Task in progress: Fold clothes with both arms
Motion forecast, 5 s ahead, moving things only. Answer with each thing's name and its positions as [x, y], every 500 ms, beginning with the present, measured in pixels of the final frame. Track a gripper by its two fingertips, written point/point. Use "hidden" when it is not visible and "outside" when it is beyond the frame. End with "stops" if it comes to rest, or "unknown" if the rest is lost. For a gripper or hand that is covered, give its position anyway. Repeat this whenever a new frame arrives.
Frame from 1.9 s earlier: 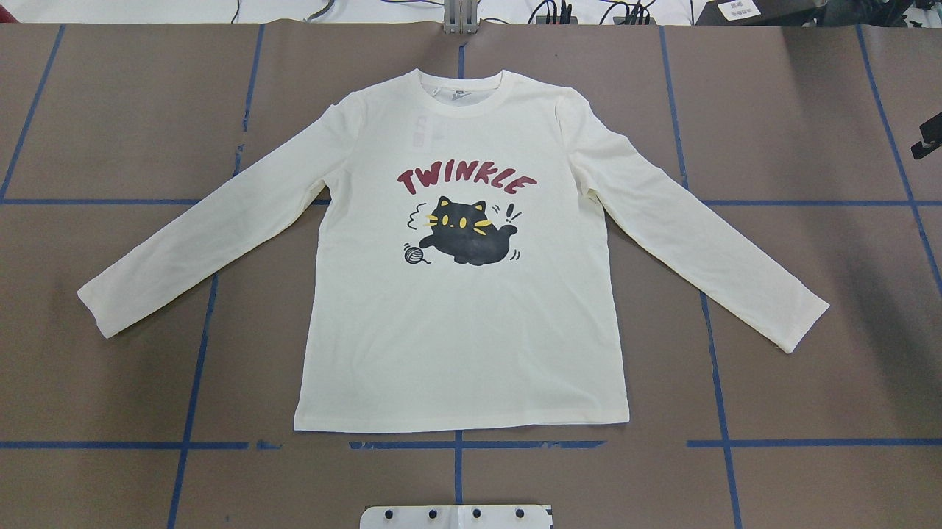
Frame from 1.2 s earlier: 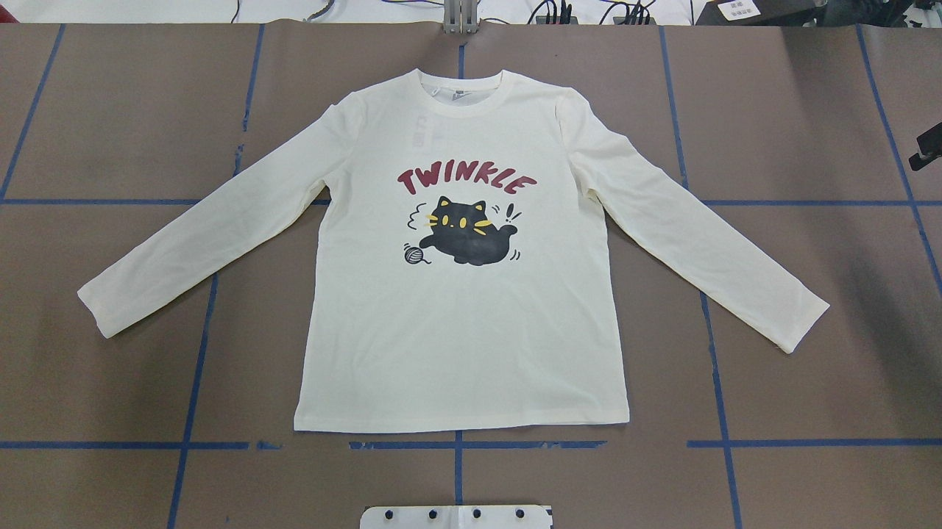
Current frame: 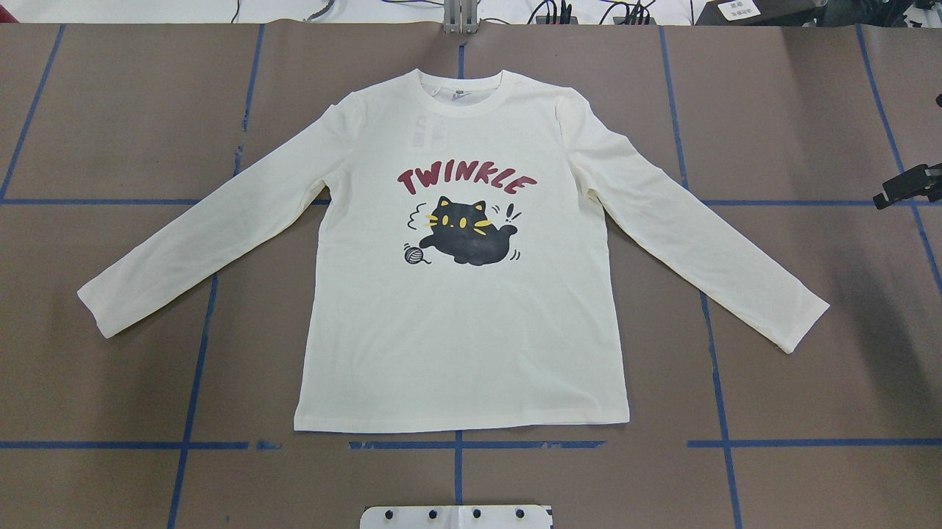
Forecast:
white long-sleeve cat shirt: [461, 253] [461, 253] [461, 253] [461, 253] [461, 253] [461, 253] [456, 253] [445, 253] [435, 253] stops
robot's right gripper: [873, 205]/[922, 199] [809, 255]/[858, 257] [799, 290]/[845, 297] [795, 294]/[835, 301] [803, 299]/[835, 305] [813, 303]/[813, 303] [746, 262]/[747, 262] [593, 172]/[594, 172] [418, 132]/[419, 133] [325, 171]/[326, 172] [298, 174]/[332, 190]

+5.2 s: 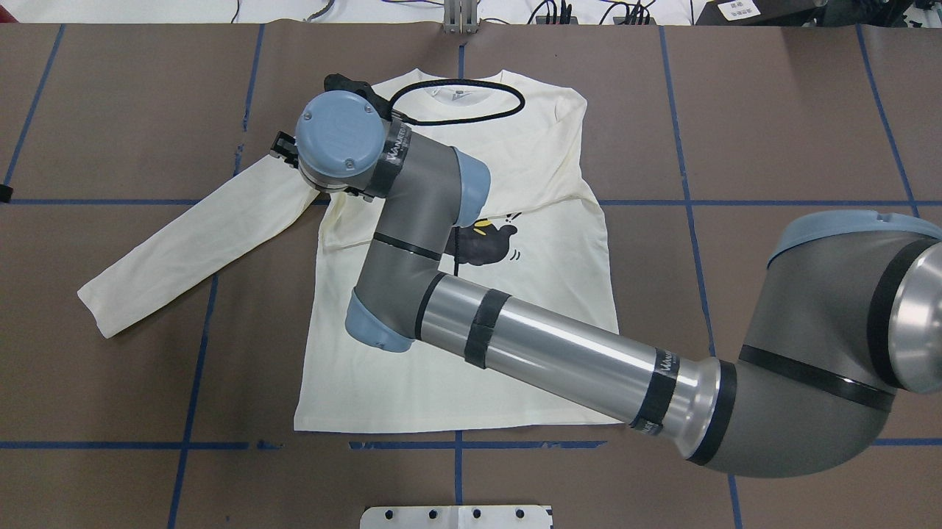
white long-sleeve cat shirt: [430, 254] [430, 254] [430, 254] [430, 254] [430, 254] [430, 254] [431, 254] [443, 254] [455, 254] stops
robot's left gripper: outside/[6, 198] [63, 258]/[110, 252] [73, 281]/[115, 273] [73, 291]/[112, 284] [84, 295]/[113, 291] [105, 286]/[119, 284] [121, 277]/[123, 277] [225, 206]/[227, 205] [371, 141]/[372, 140] [494, 147]/[496, 146] [546, 167]/[547, 166]
robot's right gripper: [300, 164]/[350, 188] [426, 147]/[474, 175] [524, 151]/[570, 176] [533, 153]/[579, 178] [533, 155]/[579, 180] [532, 156]/[578, 181] [535, 157]/[581, 182] [587, 165]/[633, 190] [622, 177]/[668, 199] [644, 183]/[687, 204] [651, 179]/[693, 201]

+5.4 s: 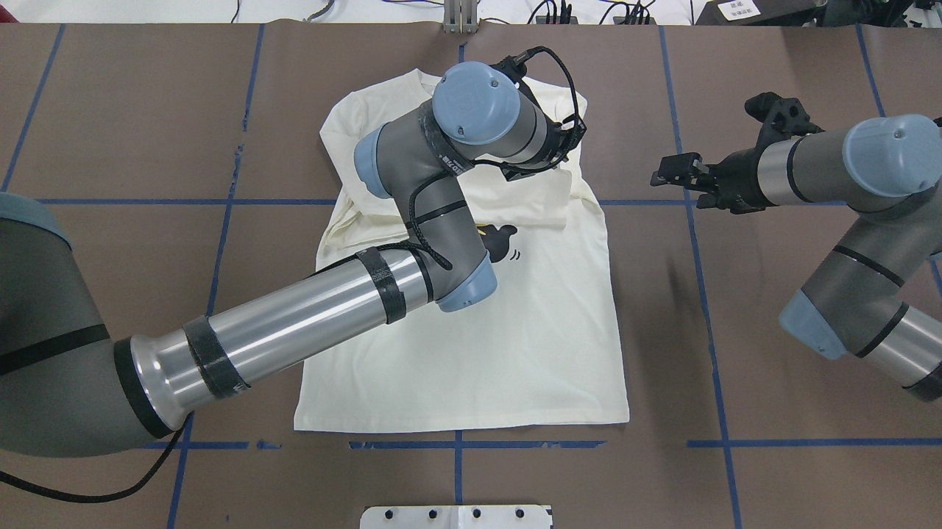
robot's left gripper: [555, 161]/[563, 156] [509, 150]/[541, 124] [404, 177]/[434, 152] [371, 191]/[400, 167] [367, 194]/[398, 169] [366, 190]/[397, 165] [366, 189]/[397, 164] [366, 189]/[397, 164] [366, 189]/[396, 164] [363, 193]/[394, 168] [351, 247]/[385, 224]
robot's right gripper: [653, 180]/[695, 201] [623, 206]/[666, 224] [566, 267]/[610, 293] [559, 356]/[606, 385] [588, 395]/[633, 421] [599, 408]/[642, 432] [608, 414]/[632, 428] [611, 415]/[626, 424] [618, 415]/[631, 422] [622, 418]/[622, 418] [615, 417]/[615, 417]

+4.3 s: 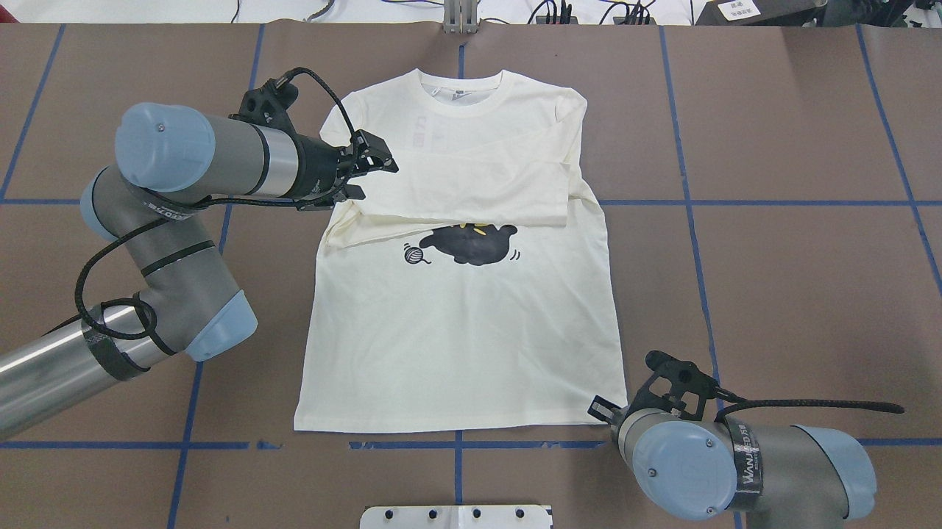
robot's left gripper: [365, 191]/[395, 165] [357, 223]/[389, 199] [316, 313]/[353, 291] [284, 393]/[319, 372] [279, 425]/[310, 405] [285, 434]/[310, 419] [294, 431]/[305, 425] [291, 436]/[310, 425] [295, 435]/[315, 423] [300, 432]/[311, 426] [310, 428]/[311, 428]

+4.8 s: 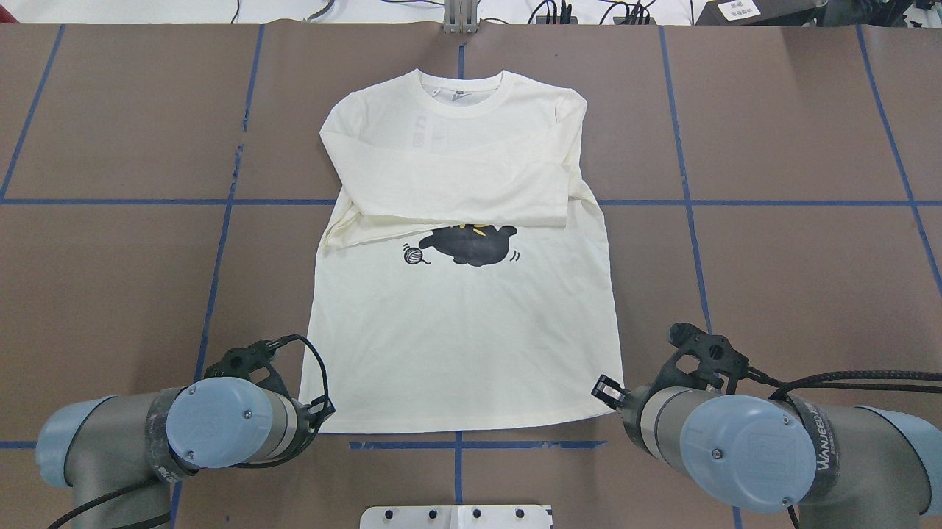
white long-sleeve cat shirt: [462, 256] [467, 272] [472, 287] [474, 278] [473, 241] [475, 215] [474, 205] [471, 199] stops
robot's left gripper: [306, 429]/[307, 429] [318, 428]/[319, 428] [328, 436]/[329, 435] [322, 415]/[323, 414] [326, 313]/[328, 313] [329, 223]/[330, 223] [338, 165]/[338, 165] [331, 135]/[332, 134] [322, 136]/[322, 135] stops
robot's right gripper: [621, 405]/[621, 405] [624, 410]/[624, 410] [647, 448]/[647, 448] [657, 400]/[658, 400] [644, 285]/[645, 285] [649, 198]/[649, 198] [629, 153]/[629, 154] [615, 133]/[616, 133] [615, 130]/[616, 130] [611, 130]/[611, 130] [602, 126]/[606, 128]

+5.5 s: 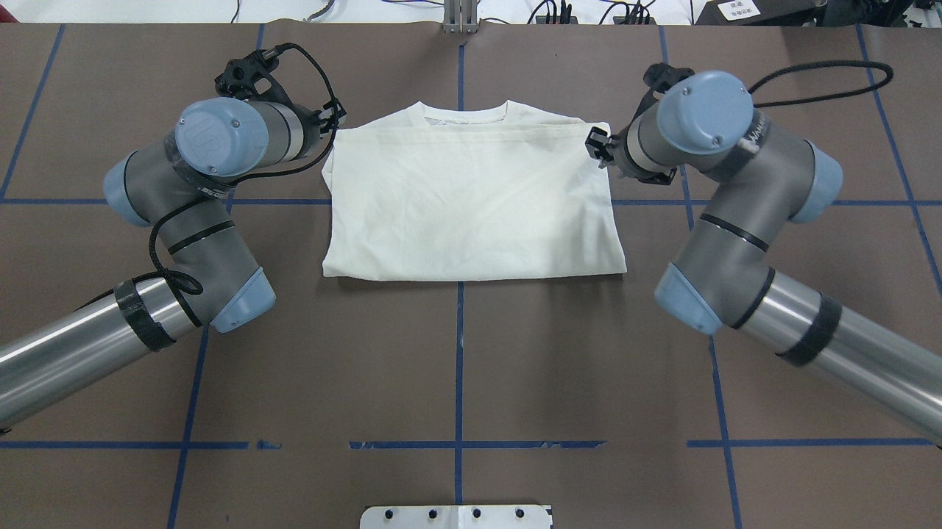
white long-sleeve cat shirt: [471, 195] [471, 195] [471, 195] [471, 195] [471, 195] [471, 195] [471, 195] [473, 199] [523, 274] [564, 369] [565, 374]
robot's left gripper: [320, 134]/[335, 125] [320, 134]/[335, 124] [324, 132]/[339, 122] [328, 128]/[343, 118] [330, 128]/[345, 117] [330, 128]/[345, 118] [330, 128]/[345, 117] [336, 128]/[351, 118] [360, 147]/[377, 133] [387, 205]/[408, 186] [386, 266]/[411, 245]
robot's right gripper: [603, 164]/[619, 171] [613, 220]/[638, 242] [605, 233]/[630, 259] [597, 242]/[623, 271] [598, 249]/[626, 279] [603, 250]/[629, 279] [611, 262]/[614, 265] [606, 266]/[607, 267] [635, 388]/[637, 390] [660, 525]/[664, 527] [634, 410]/[682, 446]

